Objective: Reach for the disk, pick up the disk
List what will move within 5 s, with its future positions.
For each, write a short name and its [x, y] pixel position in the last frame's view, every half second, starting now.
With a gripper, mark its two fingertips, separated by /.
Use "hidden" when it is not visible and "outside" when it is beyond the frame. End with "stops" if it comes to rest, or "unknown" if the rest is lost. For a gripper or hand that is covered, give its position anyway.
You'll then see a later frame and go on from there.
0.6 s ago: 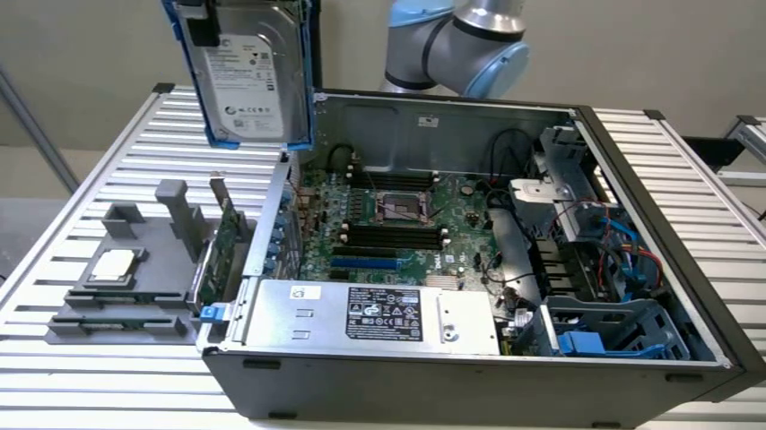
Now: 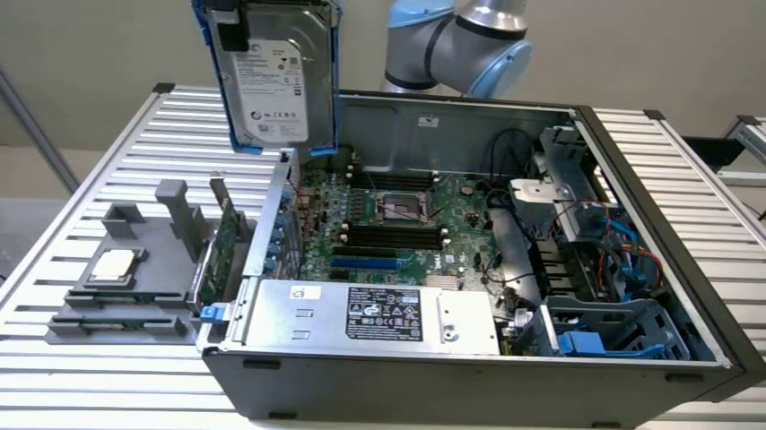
hard drive in blue caddy: [274, 75] [300, 81] [326, 88] [351, 94] [377, 101] [403, 107] [427, 115] [451, 123] [475, 130] [499, 138] [517, 146]
gripper: [246, 35]/[241, 47] [269, 40]/[266, 53] [293, 46]/[291, 59] [318, 52]/[317, 65] [344, 58]/[344, 71] [370, 63]/[371, 78] [396, 69]/[399, 84] [424, 76]/[428, 91] [448, 84]/[454, 100] [466, 93]/[473, 110] [479, 102]/[486, 120]

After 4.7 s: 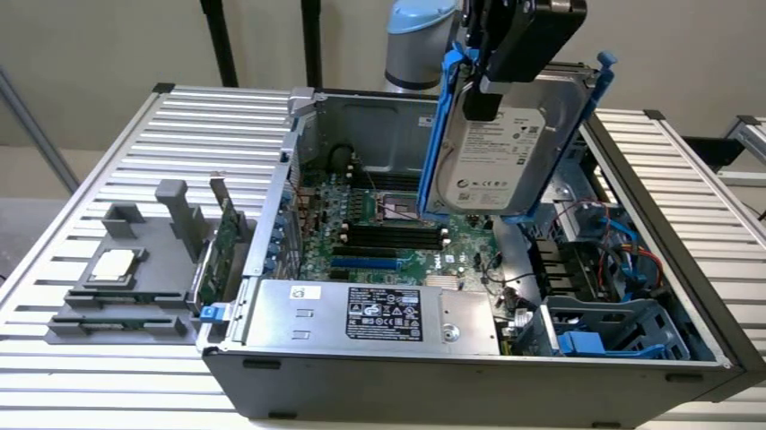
hard drive in blue caddy: [509, 141] [523, 149] [537, 158] [552, 166] [568, 174] [589, 183] [611, 190] [636, 198] [662, 205] [684, 211] [695, 214]
gripper: [472, 97]/[479, 114] [483, 106]/[491, 124] [495, 115]/[504, 134] [510, 124]/[519, 145] [526, 134]/[536, 155] [547, 142]/[559, 165] [574, 149]/[588, 173] [603, 156]/[619, 181] [635, 163]/[653, 188] [668, 170]/[688, 196] [684, 172]/[705, 198]

